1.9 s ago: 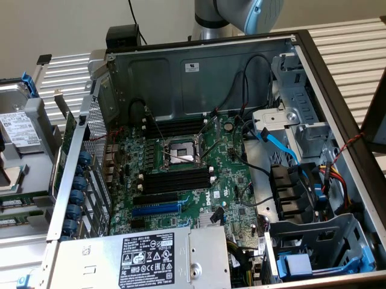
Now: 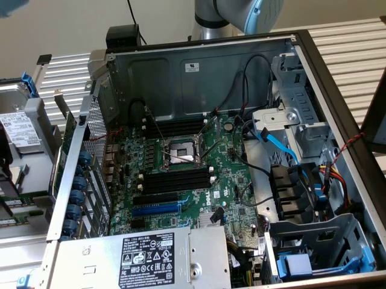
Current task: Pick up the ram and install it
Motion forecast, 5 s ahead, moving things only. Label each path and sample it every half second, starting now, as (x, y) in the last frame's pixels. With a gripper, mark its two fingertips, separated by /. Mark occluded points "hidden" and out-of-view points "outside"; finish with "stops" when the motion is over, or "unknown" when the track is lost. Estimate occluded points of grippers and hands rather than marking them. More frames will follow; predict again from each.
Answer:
black two-finger gripper: (8, 219)/(17, 197) (11, 220)/(18, 199) (13, 222)/(20, 200) (15, 223)/(21, 202) (17, 225)/(23, 204) (18, 225)/(24, 206) (19, 225)/(24, 208) (20, 224)/(24, 210) (20, 224)/(24, 212) stops

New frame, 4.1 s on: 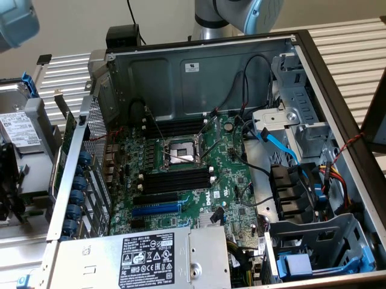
green RAM stick: (11, 220) (11, 220) (11, 220) (11, 220) (11, 220) (11, 220) (11, 219) (10, 217) (7, 210) (4, 201) (2, 191)
black two-finger gripper: (20, 224)/(24, 212) (21, 224)/(24, 213) (21, 223)/(24, 213) (21, 223)/(24, 214) (22, 222)/(24, 215) (22, 220)/(23, 216) (21, 219)/(23, 216) (20, 216)/(21, 213) (15, 210)/(16, 207) (8, 201)/(9, 198) (2, 193)/(3, 190)

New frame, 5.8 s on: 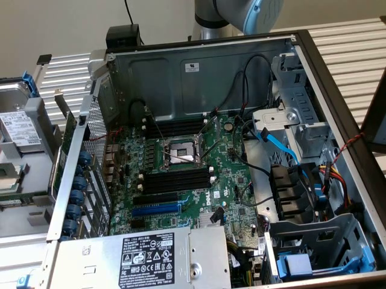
green RAM stick: (1, 173) (1, 158) (1, 145) (1, 133) (1, 122) (3, 119) (6, 116) (15, 114) (25, 111) (39, 104) (53, 99)
black two-finger gripper: outside outside outside outside (0, 123)/(1, 119) (6, 120)/(7, 117) (13, 118)/(14, 115) (25, 116)/(27, 112) (35, 114)/(37, 110) (49, 106)/(50, 103) (63, 101)/(65, 97)

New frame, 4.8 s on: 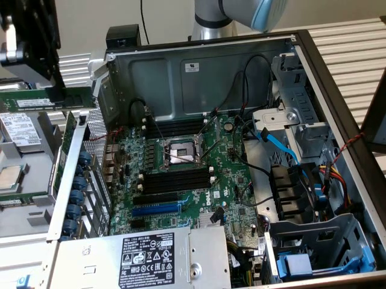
green RAM stick: (47, 100) (63, 97) (78, 95) (94, 92) (109, 89) (125, 86) (132, 85) (139, 86) (148, 86) (153, 88) (157, 88)
black two-finger gripper: (57, 102)/(59, 98) (72, 99)/(74, 96) (88, 97)/(89, 93) (103, 94)/(105, 90) (119, 91)/(120, 88) (135, 89)/(136, 85) (142, 88)/(143, 85) (150, 88)/(150, 85) (158, 90)/(158, 86) (163, 90)/(163, 87) (167, 91)/(168, 88)

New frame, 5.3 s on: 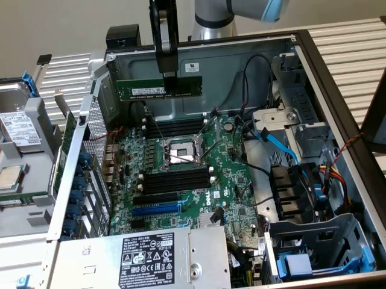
green RAM stick: (160, 89) (162, 91) (164, 93) (164, 95) (164, 97) (165, 100) (165, 104) (165, 106) (165, 109) (165, 110) (166, 114)
black two-finger gripper: (170, 91)/(171, 88) (173, 94)/(173, 90) (174, 96)/(174, 93) (174, 98)/(174, 95) (174, 99)/(174, 96) (174, 103)/(174, 100) (174, 106)/(174, 103) (174, 109)/(174, 106) (175, 111)/(175, 108) (175, 113)/(175, 110) (175, 116)/(175, 113)

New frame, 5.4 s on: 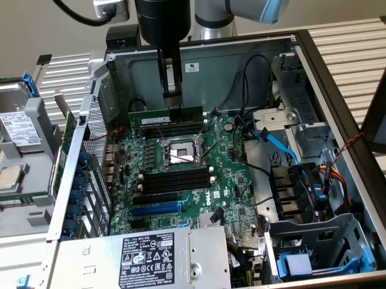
green RAM stick: (166, 117) (167, 122) (167, 127) (168, 132) (169, 137) (170, 142) (171, 147) (171, 151) stops
black two-finger gripper: (176, 120)/(176, 117) (176, 125)/(176, 122) (177, 130)/(177, 127) (178, 135)/(178, 132) (178, 141)/(178, 137) (179, 146)/(179, 142) (179, 151)/(179, 147) (180, 154)/(180, 150) stops

